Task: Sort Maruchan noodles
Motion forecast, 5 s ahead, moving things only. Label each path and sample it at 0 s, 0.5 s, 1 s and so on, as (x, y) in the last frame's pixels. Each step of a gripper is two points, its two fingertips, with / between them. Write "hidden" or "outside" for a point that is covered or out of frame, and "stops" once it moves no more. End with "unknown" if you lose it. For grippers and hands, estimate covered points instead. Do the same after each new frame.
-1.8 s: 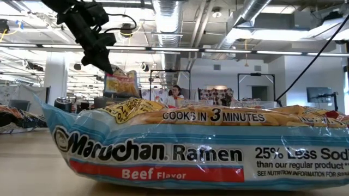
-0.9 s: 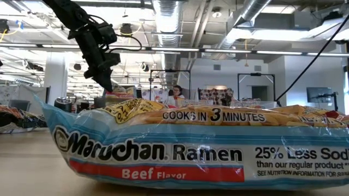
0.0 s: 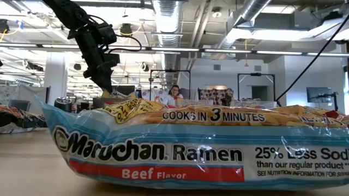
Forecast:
red and yellow ramen packet: (345, 122) (345, 122) (345, 122) (345, 122) (345, 122) (345, 122) (346, 121) (347, 121) (338, 92) (296, 62) (243, 47)
robot's left gripper: (109, 91)/(112, 90) (119, 74)/(122, 72) (125, 65)/(127, 60) (128, 56)/(127, 49) (126, 51)/(124, 44) (125, 52)/(123, 45) (125, 52)/(123, 45) (125, 54)/(124, 47) (125, 54)/(124, 47) (125, 54)/(124, 48) (122, 45)/(122, 37)
robot's right gripper: outside outside (244, 1)/(246, 6) (301, 17)/(298, 26) outside outside outside outside outside (299, 54)/(299, 54) (231, 48)/(231, 48)

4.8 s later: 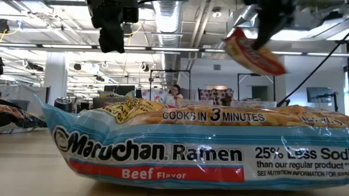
red and yellow ramen packet: (254, 53) (227, 39) (200, 24) (201, 10) (189, 50) (191, 89) (190, 96) (191, 100) (194, 103) stops
robot's left gripper: (123, 51)/(122, 43) (126, 18)/(125, 9) outside outside outside (113, 4)/outside (112, 5)/outside (112, 5)/outside stops
robot's right gripper: (254, 50)/(254, 50) (208, 40)/(208, 40) (198, 25)/(198, 25) (201, 8)/(202, 8) (192, 50)/(192, 50) (194, 85)/(195, 84) (194, 94)/(194, 94) (198, 97)/(199, 96) (197, 93)/(200, 89) (189, 87)/(192, 87) (194, 99)/(196, 100)

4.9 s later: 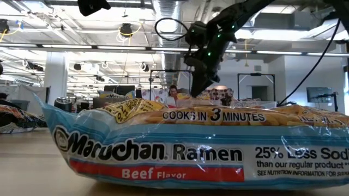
robot's left gripper: (110, 7)/outside (110, 7)/outside (110, 7)/outside (108, 10)/(107, 2) (98, 23)/(98, 17) (81, 33)/(80, 23) (45, 43)/(42, 33) (13, 73)/(9, 66) outside outside outside
robot's right gripper: (192, 95)/(195, 96) (193, 107)/(196, 108) (191, 107)/(194, 106) (191, 101)/(193, 101) (192, 70)/(194, 72) (196, 31)/(198, 36) outside/(205, 11) outside/(208, 7) (207, 9)/(207, 21) (210, 13)/(209, 26) (209, 13)/(209, 26)

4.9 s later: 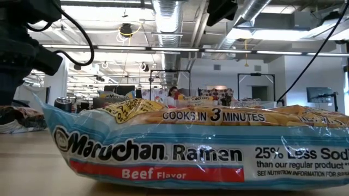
black and orange noodle packet: (12, 119) (15, 118) (45, 106) (69, 88) (95, 69) (108, 57) (105, 62) (109, 113) stops
robot's left gripper: outside (16, 113)/(16, 113) (48, 91)/(48, 91) (73, 73)/(73, 73) (97, 54)/(97, 54) (111, 39)/(111, 39) (109, 41)/(109, 41) (109, 41)/(109, 41) (114, 32)/(114, 32) outside outside
robot's right gripper: (209, 13)/(209, 26) (209, 14)/(209, 27) (207, 11)/(208, 26) outside/(198, 11) outside/(185, 3) (172, 1)/(180, 25) (163, 33)/(170, 54) (152, 44)/(155, 59) (137, 34)/(138, 47) (127, 58)/(125, 65) (122, 93)/(120, 96)

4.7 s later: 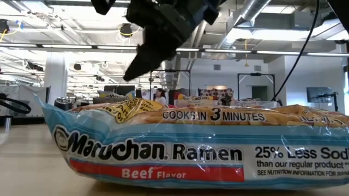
black and orange noodle packet: (109, 113) (108, 112) (107, 112) (108, 111) (154, 100) (195, 87) (219, 81) (239, 78) (256, 74) (262, 77) (254, 89)
robot's left gripper: outside outside outside outside outside outside outside outside outside (134, 2)/(134, 2) (133, 4)/(133, 4)
robot's right gripper: (127, 71)/(125, 76) (119, 98)/(118, 101) (125, 114)/(125, 115) (126, 118)/(126, 118) (163, 96)/(163, 96) (190, 73)/(190, 73) (215, 71)/(215, 71) (239, 60)/(239, 60) (261, 56)/(261, 56) (261, 70)/(261, 70) (252, 83)/(252, 83)

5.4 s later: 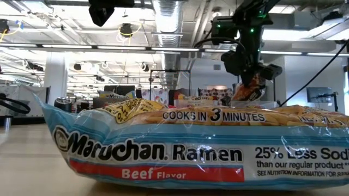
black and orange noodle packet: (249, 91) (251, 95) (251, 96) (252, 98) (253, 99) (253, 99) (253, 99) (253, 100) (252, 103) stops
robot's left gripper: (133, 4)/(133, 4) (132, 7)/(132, 7) (132, 7)/(132, 7) (132, 7)/(132, 7) (134, 11)/(134, 11) (134, 11)/(134, 11) (134, 11)/(134, 11) (133, 14)/(133, 14) stops
robot's right gripper: (246, 86)/(246, 85) (250, 89)/(248, 87) (251, 89)/(248, 87) (255, 90)/(251, 86) (253, 84)/(249, 80) (253, 90)/(250, 86) (254, 81)/(253, 80) (259, 95)/(260, 95) (264, 106)/(264, 104) (264, 101)/(264, 99) (238, 97)/(239, 96)

